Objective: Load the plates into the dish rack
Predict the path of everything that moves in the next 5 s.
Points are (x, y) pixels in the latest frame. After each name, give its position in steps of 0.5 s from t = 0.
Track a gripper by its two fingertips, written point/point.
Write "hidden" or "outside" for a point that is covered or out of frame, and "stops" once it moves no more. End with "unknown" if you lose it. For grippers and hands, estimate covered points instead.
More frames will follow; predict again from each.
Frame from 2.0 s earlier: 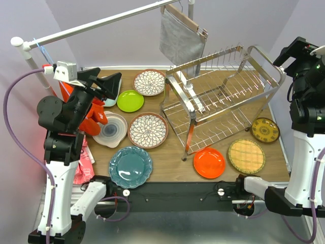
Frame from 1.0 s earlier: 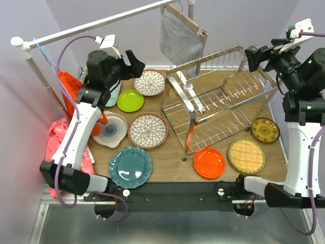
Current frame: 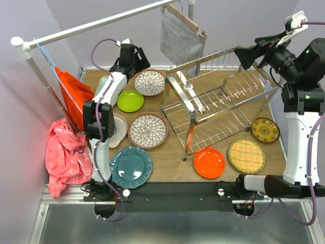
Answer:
brown-rimmed flower-pattern plate: (150, 82) (150, 82) (150, 82) (150, 82) (151, 81) (147, 76) (143, 64) (146, 71) (147, 72) (145, 78) (137, 77)
robot's left gripper: (136, 69)/(148, 63) (127, 77)/(139, 72) (130, 82)/(140, 79) (134, 86)/(141, 84) (138, 80)/(138, 80) (135, 78)/(135, 78) (128, 63)/(128, 63) (131, 69)/(131, 69) (131, 71)/(131, 71) (129, 77)/(129, 77) (119, 78)/(119, 78)
robot's right gripper: (236, 47)/(256, 39) (234, 49)/(253, 41) (232, 53)/(250, 45) (231, 54)/(249, 46) (232, 55)/(249, 47) (232, 55)/(249, 47) (231, 56)/(248, 49) (231, 58)/(248, 50) (230, 59)/(247, 51) (229, 60)/(246, 51) (226, 65)/(242, 53)

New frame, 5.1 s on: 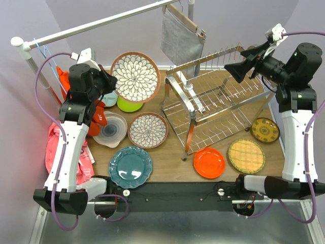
brown-rimmed flower-pattern plate: (135, 77) (132, 63) (141, 51) (144, 50) (145, 49) (145, 52) (144, 54) (144, 49) (150, 40) (178, 21) (224, 7)
robot's left gripper: (116, 77)/(116, 77) (105, 63)/(105, 63) (115, 53)/(115, 53) (119, 50)/(119, 50) (121, 51)/(121, 51) (121, 53)/(121, 53) (120, 52)/(120, 52) (115, 47)/(123, 43) (97, 33)/(109, 31) (85, 37)/(100, 36) (100, 45)/(113, 44)
robot's right gripper: (225, 65)/(241, 52) (216, 55)/(228, 38) (182, 63)/(190, 37) (171, 78)/(176, 50) (159, 81)/(159, 60) (156, 71)/(155, 62) (152, 73)/(152, 73) (151, 71)/(151, 70) (154, 64)/(154, 63) (173, 41)/(173, 41) (212, 25)/(213, 24)

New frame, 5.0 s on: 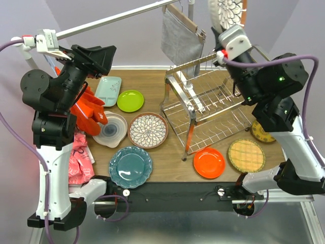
brown-rimmed flower-pattern plate: (227, 6) (249, 9) (226, 16) (204, 25) (192, 32) (192, 27) (187, 30) (177, 31) (169, 22) (168, 23) (166, 26)
robot's left gripper: (100, 45)/(114, 45) (108, 50)/(121, 50) (144, 28)/(154, 32) (168, 19)/(179, 20) (164, 22)/(177, 20) (158, 24)/(172, 21) (168, 29)/(169, 29) (159, 33)/(160, 33) (145, 20)/(146, 19) (144, 17)/(145, 17) (145, 21)/(146, 22)
robot's right gripper: (215, 24)/(216, 23) (236, 21)/(237, 21) (214, 37)/(215, 36) (198, 49)/(198, 48) (191, 53)/(191, 52) (191, 48)/(192, 47) (188, 50)/(188, 50) (183, 58)/(189, 45) (204, 56)/(223, 40) (206, 39)/(234, 23) (188, 28)/(205, 25)

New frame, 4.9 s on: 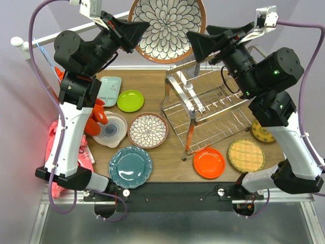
brown-rimmed flower-pattern plate: (167, 24) (165, 27) (164, 28) (165, 34) (165, 36) (196, 25) (251, 25) (263, 31) (264, 33) (264, 38) (262, 45)
robot's left gripper: (144, 19)/(146, 20) (144, 24)/(146, 24) (141, 24)/(143, 25) (144, 29)/(145, 30) (137, 25)/(146, 31) (123, 23)/(137, 28) (113, 41)/(128, 45) (115, 53)/(131, 58) (115, 56)/(131, 62) stops
robot's right gripper: (189, 31)/(207, 25) (190, 28)/(206, 25) (191, 30)/(208, 25) (187, 31)/(188, 30) (187, 29)/(189, 29) (216, 18)/(218, 18) (283, 24)/(286, 23) (278, 29)/(281, 29) (284, 30)/(286, 29) (281, 36)/(284, 36) (281, 42)/(283, 41)

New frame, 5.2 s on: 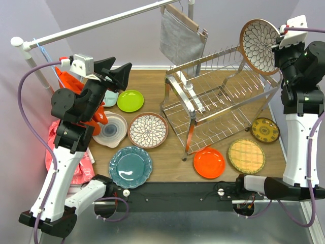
brown-rimmed flower-pattern plate: (262, 47) (260, 49) (258, 54) stops
robot's left gripper: (115, 57)/(131, 62) (116, 59)/(132, 64) (115, 59)/(132, 64) (115, 59)/(131, 64) (116, 59)/(132, 63) (116, 59)/(132, 63) (116, 59)/(132, 63) (117, 62)/(133, 67) (125, 80)/(139, 81) (130, 93)/(143, 91) (128, 106)/(137, 100)
robot's right gripper: (281, 42)/(283, 41) (278, 42)/(280, 42) (274, 49)/(277, 48) (275, 52)/(278, 51) (276, 52)/(278, 52) (273, 51)/(284, 49) (272, 43)/(302, 38) (281, 34)/(315, 29) (269, 42)/(302, 31) (235, 54)/(253, 36) (217, 55)/(229, 41)

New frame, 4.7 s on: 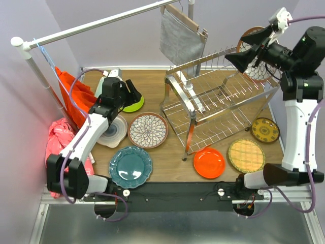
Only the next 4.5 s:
small lime green plate: (131, 101) (131, 101) (131, 101) (133, 99) (133, 91) (133, 79) (138, 71) (142, 65) (146, 62) (155, 59)
robot's left gripper: (130, 98)/(141, 94) (126, 110)/(134, 103) (124, 115)/(131, 109) (124, 111)/(127, 108) (123, 102)/(123, 102) (120, 84)/(120, 84) (123, 71)/(123, 71) (127, 69)/(127, 69) (130, 66)/(130, 66) (138, 61)/(138, 61)
robot's right gripper: (226, 54)/(240, 38) (216, 55)/(228, 42) (216, 55)/(228, 43) (216, 55)/(228, 43) (216, 55)/(228, 43) (216, 56)/(229, 44) (213, 61)/(223, 47) (206, 64)/(215, 50) (200, 64)/(207, 52) (179, 58)/(187, 49)

